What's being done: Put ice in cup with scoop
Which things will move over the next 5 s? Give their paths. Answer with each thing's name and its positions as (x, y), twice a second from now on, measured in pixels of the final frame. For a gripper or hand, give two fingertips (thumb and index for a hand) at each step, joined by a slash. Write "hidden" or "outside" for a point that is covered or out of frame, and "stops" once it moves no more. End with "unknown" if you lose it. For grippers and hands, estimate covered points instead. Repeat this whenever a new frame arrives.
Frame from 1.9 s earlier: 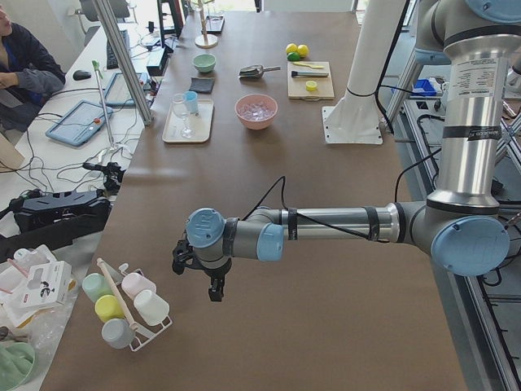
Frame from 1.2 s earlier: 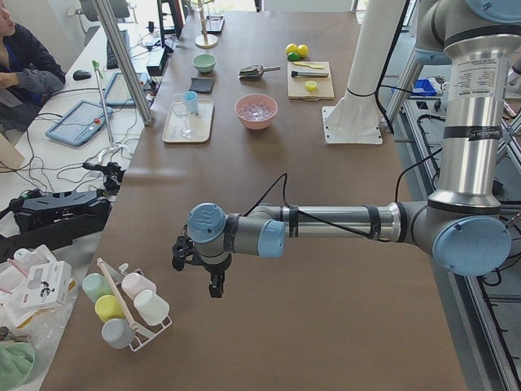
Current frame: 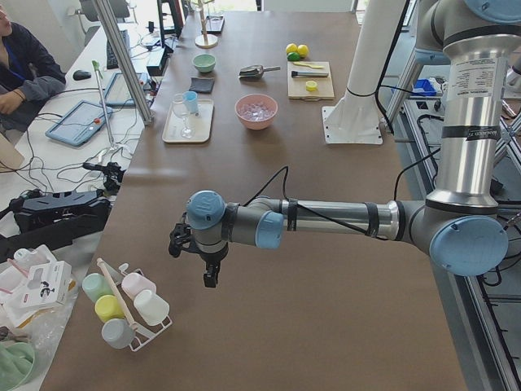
metal scoop: (255, 72) (255, 72) (255, 72) (255, 72) (255, 72) (255, 72) (255, 71) (254, 71) (254, 70) (249, 60) (243, 49)
left gripper: (210, 287)/(212, 281) (216, 252)/(220, 248) (223, 218)/(229, 216) (230, 185)/(238, 185) (239, 169)/(248, 169) (249, 157)/(258, 157) (253, 149)/(263, 149) (252, 143)/(262, 143) (251, 137)/(261, 137) (252, 134)/(261, 135) (253, 133)/(262, 134)
right gripper: outside outside outside (259, 53)/(259, 48) (268, 66)/(268, 60) (274, 73)/(273, 68) (274, 74)/(273, 68) (273, 73)/(273, 68) (273, 73)/(272, 68) (268, 62)/(268, 57) (262, 49)/(263, 45)
person's hand: (5, 99)/(1, 109) (8, 106)/(6, 116) (10, 114)/(10, 123) (13, 121)/(15, 129) (13, 121)/(15, 129) (13, 121)/(15, 129) (13, 121)/(15, 129) (13, 121)/(15, 129) (13, 121)/(15, 129) (8, 101)/(8, 109) (3, 78)/(0, 87)

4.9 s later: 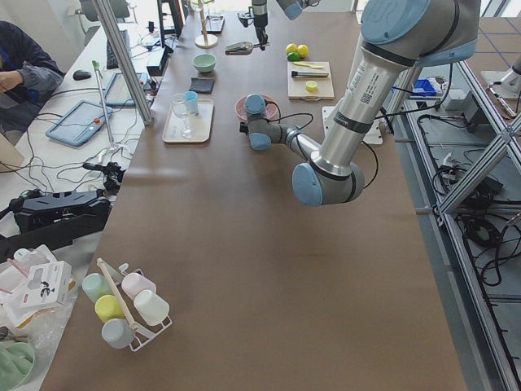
metal scoop: (243, 49) (245, 48) (248, 47) (250, 47) (255, 60) (260, 75) (261, 83) (259, 88) (257, 92) (255, 95) (253, 98)
right gripper: (263, 51)/(263, 46) (260, 44)/(261, 41) (256, 37)/(258, 36) (253, 32)/(256, 32) (253, 43)/(256, 43) (258, 60)/(261, 60) (257, 69)/(262, 69) (255, 74)/(260, 74) (254, 79)/(258, 79) (253, 82)/(257, 82) (252, 84)/(256, 84)

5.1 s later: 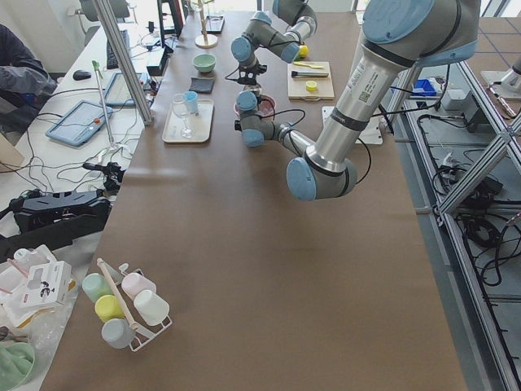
metal scoop: (253, 99) (252, 99) (250, 100) (251, 99) (252, 98) (252, 97) (252, 96) (251, 93) (250, 90) (241, 77) (228, 65)
left gripper: (248, 128)/(256, 129) (248, 128)/(256, 130) (248, 129)/(256, 130) (248, 129)/(256, 130) (248, 129)/(256, 130) (248, 129)/(256, 130) (248, 129)/(256, 130) (246, 128)/(255, 130) (245, 128)/(254, 130) (243, 128)/(254, 129) (238, 132)/(249, 132)
right gripper: (252, 85)/(256, 85) (251, 86)/(255, 85) (250, 87)/(254, 86) (252, 87)/(256, 86) (255, 87)/(259, 85) (259, 87)/(262, 85) (262, 89)/(265, 86) (262, 88)/(264, 85) (262, 87)/(264, 84) (256, 77)/(257, 73) (246, 67)/(247, 63)

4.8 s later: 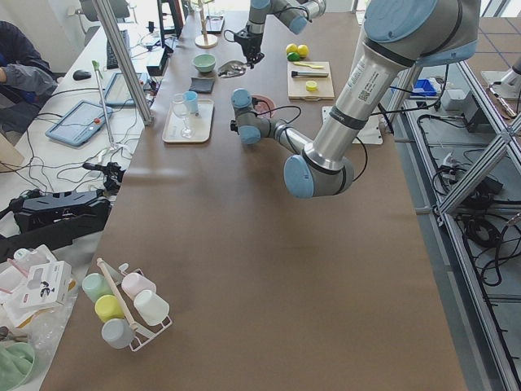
metal scoop: (234, 68) (220, 61) (207, 56) (206, 60) (206, 65) (205, 69) (207, 72) (208, 74) (210, 66) (211, 55) (212, 44)
left gripper: (243, 128)/(253, 129) (231, 137)/(244, 137) (220, 148)/(234, 145) (209, 167)/(227, 161) (198, 187)/(220, 176) (192, 210)/(216, 198) (208, 248)/(224, 240) (224, 286)/(231, 282) (229, 298)/(233, 293) (231, 303)/(234, 298) (233, 309)/(234, 303)
right gripper: (252, 69)/(252, 65) (239, 63)/(240, 59) (229, 58)/(229, 54) (228, 59)/(229, 55) (227, 60)/(228, 57) (227, 61)/(227, 58) (228, 62)/(229, 59) (229, 63)/(231, 60) (231, 58)/(232, 54) (233, 50)/(234, 47) (234, 43)/(235, 39)

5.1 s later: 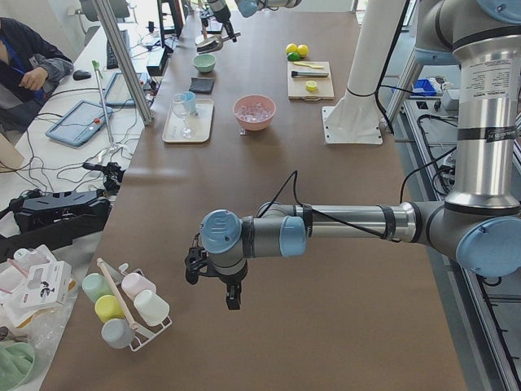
metal scoop: (212, 43) (229, 51) (246, 59) (249, 67) (249, 70) stops
left gripper: (234, 310)/(234, 303) (232, 306)/(233, 300) (231, 303)/(232, 298) (230, 301)/(231, 295) stops
right gripper: (234, 42)/(235, 38) (250, 52)/(251, 48) (266, 62)/(266, 57) (268, 69)/(268, 64) (264, 68)/(264, 63) (257, 61)/(257, 56) (249, 54)/(249, 49) outside outside outside outside
person's hand: (25, 75)/(20, 85) (31, 78)/(27, 87) (37, 82)/(34, 89) stops

